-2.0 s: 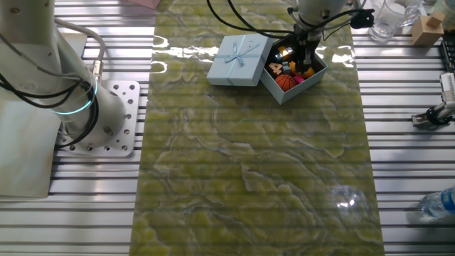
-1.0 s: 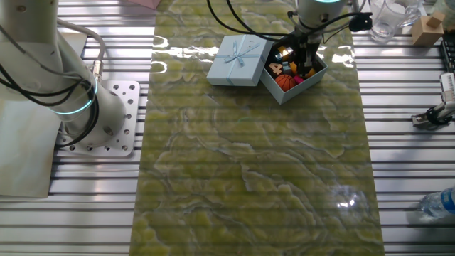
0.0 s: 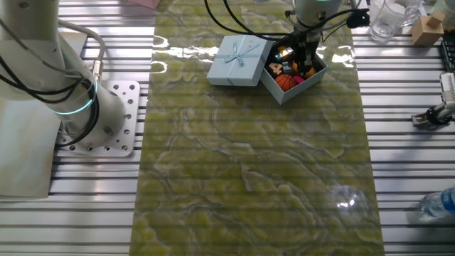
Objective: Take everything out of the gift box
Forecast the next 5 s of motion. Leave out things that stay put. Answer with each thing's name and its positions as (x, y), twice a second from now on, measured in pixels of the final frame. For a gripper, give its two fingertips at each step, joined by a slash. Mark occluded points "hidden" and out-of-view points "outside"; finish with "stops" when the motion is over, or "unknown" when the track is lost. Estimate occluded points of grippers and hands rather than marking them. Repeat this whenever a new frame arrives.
gripper: (298, 61)/(300, 73) (298, 57)/(301, 74) (297, 55)/(301, 76) (298, 60)/(300, 73) (297, 59)/(299, 71) (295, 57)/(297, 68) (295, 61)/(296, 62) (295, 59)/(296, 63) (295, 53)/(299, 69) (295, 46)/(302, 76) (298, 47)/(304, 77)

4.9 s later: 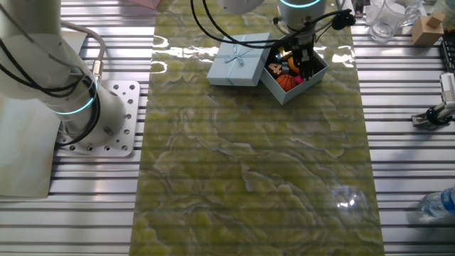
gripper: (297, 47)/(304, 77) (298, 51)/(304, 75) (300, 53)/(304, 75) (300, 57)/(304, 72) (300, 57)/(303, 71) (298, 56)/(301, 69) (297, 55)/(300, 67) (297, 60)/(297, 60) (296, 57)/(298, 62) (295, 49)/(299, 68) (297, 46)/(303, 76)

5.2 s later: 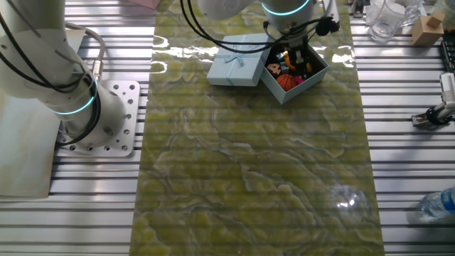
orange toy mango: (297, 63) (297, 63) (295, 61) (294, 61) (293, 61) (293, 60) (293, 59) (291, 58) (290, 58) stops
gripper: (297, 49)/(302, 73) (297, 50)/(302, 73) (298, 53)/(301, 71) (297, 56)/(300, 69) (296, 55)/(299, 68) (297, 55)/(300, 68) (295, 52)/(298, 66) (293, 51)/(296, 65) stops

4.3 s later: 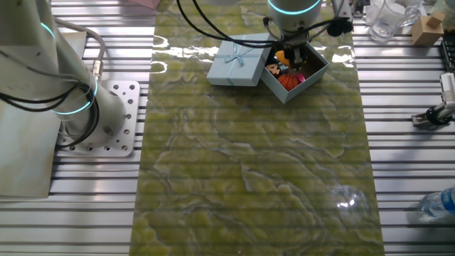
orange toy mango: (288, 58) (287, 58) (286, 59) (286, 61) (286, 65) (287, 69) (288, 78) (288, 86) (290, 96) (293, 106) (295, 116)
gripper: (291, 50)/(294, 65) (288, 50)/(292, 65) (289, 52)/(293, 66) (288, 54)/(292, 68) (287, 58)/(293, 72) (290, 62)/(295, 76) (288, 67)/(294, 81) (288, 77)/(294, 92) (289, 91)/(295, 105) (291, 101)/(298, 116) (295, 109)/(301, 123)

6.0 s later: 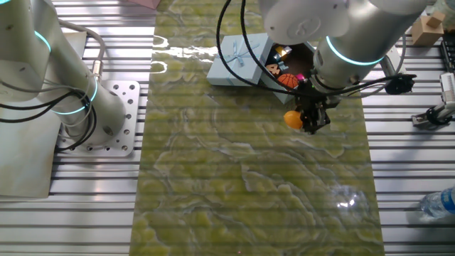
orange toy mango: (297, 121) (297, 121) (296, 121) (294, 127) (291, 133) stops
gripper: (299, 114)/(303, 129) (299, 114)/(303, 129) (298, 114)/(302, 129) (298, 115)/(302, 130) (297, 112)/(303, 133) (296, 101)/(302, 122) (300, 79)/(304, 100) (299, 65)/(302, 86) (296, 56)/(299, 76) (293, 57)/(295, 76) (290, 57)/(292, 75)

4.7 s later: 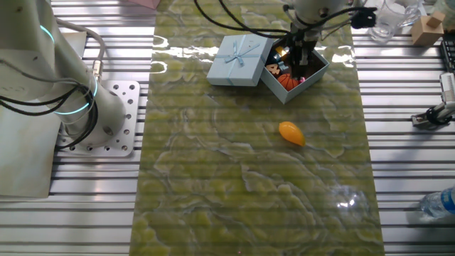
gripper: (292, 58)/(294, 77) (290, 58)/(292, 76) (289, 60)/(291, 78) (287, 63)/(290, 81) (287, 69)/(289, 84) (287, 71)/(289, 83) (287, 68)/(289, 85) (287, 68)/(289, 85) (288, 65)/(289, 83) (289, 58)/(290, 76) (289, 57)/(290, 75)

